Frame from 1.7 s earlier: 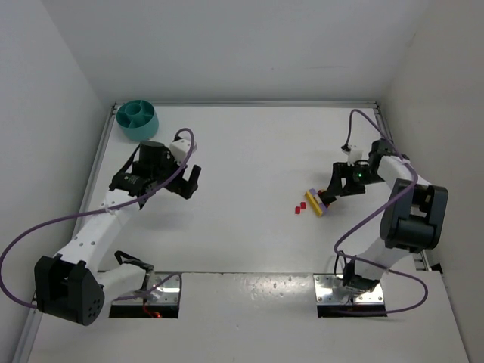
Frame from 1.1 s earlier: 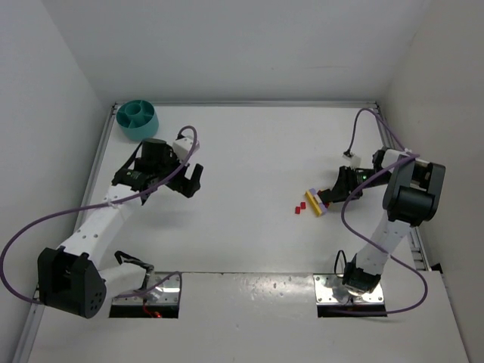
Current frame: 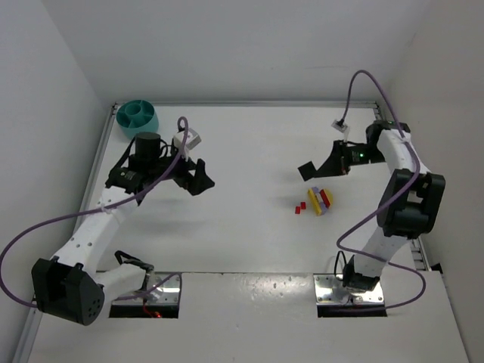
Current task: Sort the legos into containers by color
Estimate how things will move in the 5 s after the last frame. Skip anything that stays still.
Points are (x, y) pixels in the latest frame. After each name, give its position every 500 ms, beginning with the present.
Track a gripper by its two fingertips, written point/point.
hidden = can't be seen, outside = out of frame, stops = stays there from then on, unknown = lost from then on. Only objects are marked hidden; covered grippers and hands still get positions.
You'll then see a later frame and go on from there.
black square lego: (307, 171) (264, 174) (246, 178) (237, 182) (227, 178) (180, 141) (144, 119) (138, 107) (141, 98) (144, 99) (147, 101)
robot's left gripper: (198, 167)/(214, 183) (223, 170)/(230, 181) (234, 173)/(237, 182) (236, 179)/(238, 181) (232, 179)/(232, 180) (184, 142)/(184, 142) (141, 120)/(142, 120) (139, 106)/(140, 105) (141, 95)/(142, 95) (138, 98)/(139, 97) (143, 100)/(144, 100)
robot's right gripper: (314, 176)/(315, 176) (272, 177)/(272, 176) (251, 181)/(251, 181) (246, 184)/(246, 184) (247, 181)/(248, 177) (258, 172)/(264, 167) (259, 170)/(265, 165) (260, 172)/(265, 166) (260, 177)/(266, 172) (260, 178)/(266, 173) (260, 181)/(266, 176)

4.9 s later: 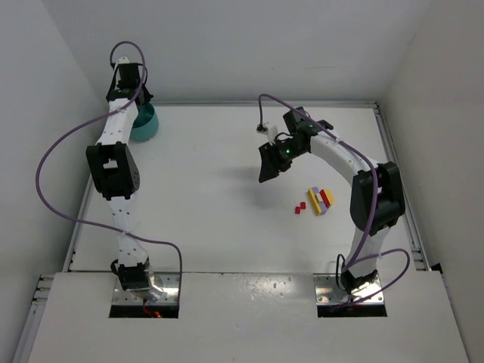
black square lego: (147, 100) (147, 107) (148, 111) hidden hidden hidden hidden hidden hidden hidden hidden
robot's left gripper: (143, 99)/(144, 98) (140, 103)/(146, 100) (143, 102)/(151, 99) (152, 112)/(177, 117) (173, 145)/(194, 154) (184, 150)/(202, 162) (186, 150)/(204, 162) (187, 151)/(204, 163) (188, 152)/(206, 163) (189, 153)/(206, 163) (192, 157)/(209, 166)
robot's right gripper: (260, 180)/(266, 176) (260, 181)/(266, 176) (263, 181)/(269, 176) (288, 196)/(303, 187) (311, 202)/(326, 194) (336, 190)/(348, 180) (333, 213)/(342, 205) (328, 213)/(339, 205) (325, 213)/(334, 208) (324, 211)/(330, 208) (325, 209)/(330, 205)

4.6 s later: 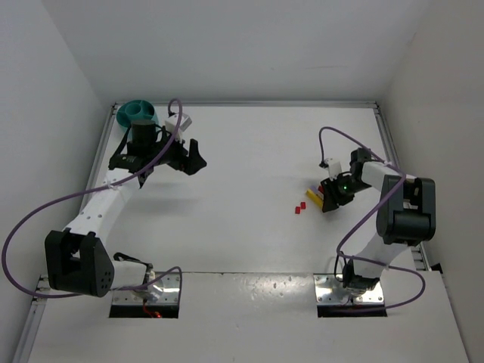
long yellow and purple lego: (318, 200) (311, 201) (292, 207) (273, 211) (258, 214) (258, 216) (268, 225) (284, 222) (298, 203) (304, 200) (302, 201)
long red lego: (324, 192) (316, 193) (294, 198) (275, 203) (262, 206) hidden hidden (247, 181) (255, 204) (257, 210) (264, 202)
rounded yellow lego: hidden (314, 189) (295, 193) hidden hidden hidden hidden (247, 175) (255, 198) (257, 204) (264, 195)
white lego: (321, 196) (314, 197) (295, 203) hidden hidden hidden hidden (250, 188) (257, 210) (259, 216) (267, 208)
robot's left gripper: (189, 153)/(206, 163) (194, 159)/(210, 167) (222, 181)/(233, 184) (241, 191)/(251, 194) (252, 203)/(261, 206) (255, 205)/(259, 206) (253, 201)/(256, 201) (241, 180)/(245, 181) (246, 199)/(252, 202) (250, 207)/(255, 210) (258, 198)/(263, 202)
robot's right gripper: (324, 210)/(330, 207) (325, 210)/(330, 205) (304, 215)/(305, 207) (283, 217)/(282, 208) (274, 215)/(272, 205) (274, 217)/(272, 207) (281, 226)/(278, 217) (304, 226)/(304, 217) (311, 214)/(316, 206) (315, 211)/(321, 204) (307, 204)/(320, 192)

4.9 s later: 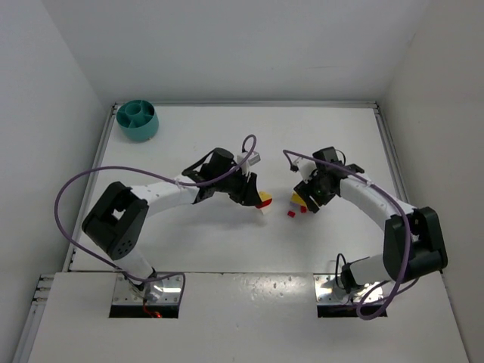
long red lego: (264, 203) (268, 192) (272, 181) (272, 181) (275, 172) (276, 166) (273, 182) (281, 188) (288, 197) stops
rounded yellow lego: (264, 197) (268, 186) (272, 175) (272, 175) (275, 166) (276, 160) (273, 176) (280, 182) (287, 190) stops
white lego: (266, 209) (270, 198) (274, 187) (275, 187) (284, 192) (295, 199) hidden (299, 172) stops
robot's left gripper: (257, 199)/(262, 203) (263, 186)/(269, 187) (265, 179)/(272, 179) (267, 181)/(274, 180) (270, 182)/(276, 181) (272, 162)/(278, 161) (268, 181)/(274, 180) (275, 187)/(279, 188) (285, 194)/(288, 196) (283, 195)/(286, 198) (279, 192)/(283, 196)
robot's right gripper: (309, 208)/(322, 197) (289, 194)/(300, 182) (276, 195)/(287, 184) (274, 194)/(285, 185) (279, 194)/(285, 189) (302, 204)/(309, 200) (306, 197)/(317, 192) (291, 193)/(300, 186) (284, 206)/(288, 201) stops

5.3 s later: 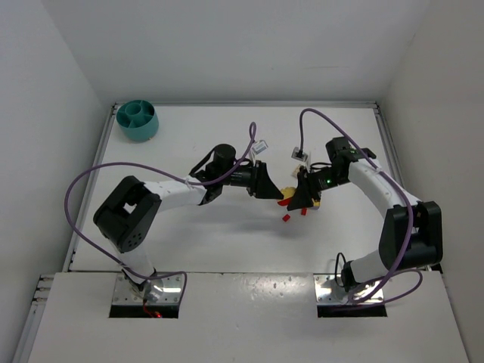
long red lego: (287, 201) (288, 203) (292, 201) (303, 183) (302, 181) (291, 187) (283, 191) (282, 192) (280, 192) (244, 167) (171, 144)
rounded yellow lego: (287, 193) (277, 181) (261, 163) (255, 170) (279, 190) (276, 194) stops
robot's left gripper: (280, 192)/(283, 195) (280, 193)/(282, 195) (251, 165)/(255, 166) (246, 172)/(253, 175) (270, 187)/(276, 189) (259, 172)/(270, 176) (272, 182)/(278, 189) (275, 189)/(279, 195) (276, 192)/(278, 195) (250, 171)/(252, 174) (156, 144)/(163, 150)
robot's right gripper: (287, 208)/(289, 204) (288, 211)/(289, 207) (293, 209)/(296, 205) (304, 191)/(309, 187) (303, 189)/(309, 185) (292, 196)/(296, 192) (283, 200)/(285, 197) (282, 200)/(284, 197) (282, 201)/(283, 198) (284, 200)/(288, 192) (289, 195)/(297, 186)

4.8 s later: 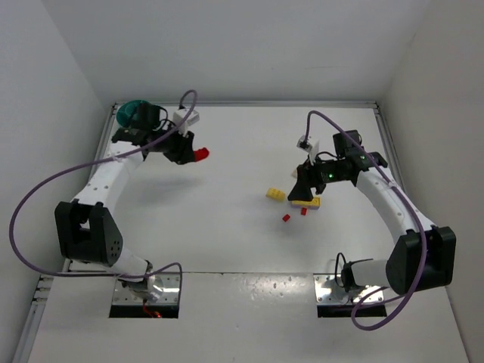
long red lego: (200, 155) (137, 131) (133, 125) (139, 121) (143, 120) (146, 120) hidden hidden (147, 119) stops
robot's left gripper: (190, 154)/(196, 159) (122, 130)/(130, 134) (121, 124)/(129, 128) (128, 119)/(135, 124) (130, 119)/(137, 124) (130, 113)/(143, 121) (145, 136)/(159, 143) (151, 144)/(165, 150) stops
robot's right gripper: (288, 197)/(295, 188) (290, 193)/(300, 184) (290, 191)/(300, 182) (291, 191)/(301, 183) (291, 191)/(301, 183) (298, 201)/(306, 192) (302, 224)/(307, 213) (303, 229)/(306, 225) (299, 220)/(306, 214) (299, 217)/(307, 212) (300, 216)/(306, 212)

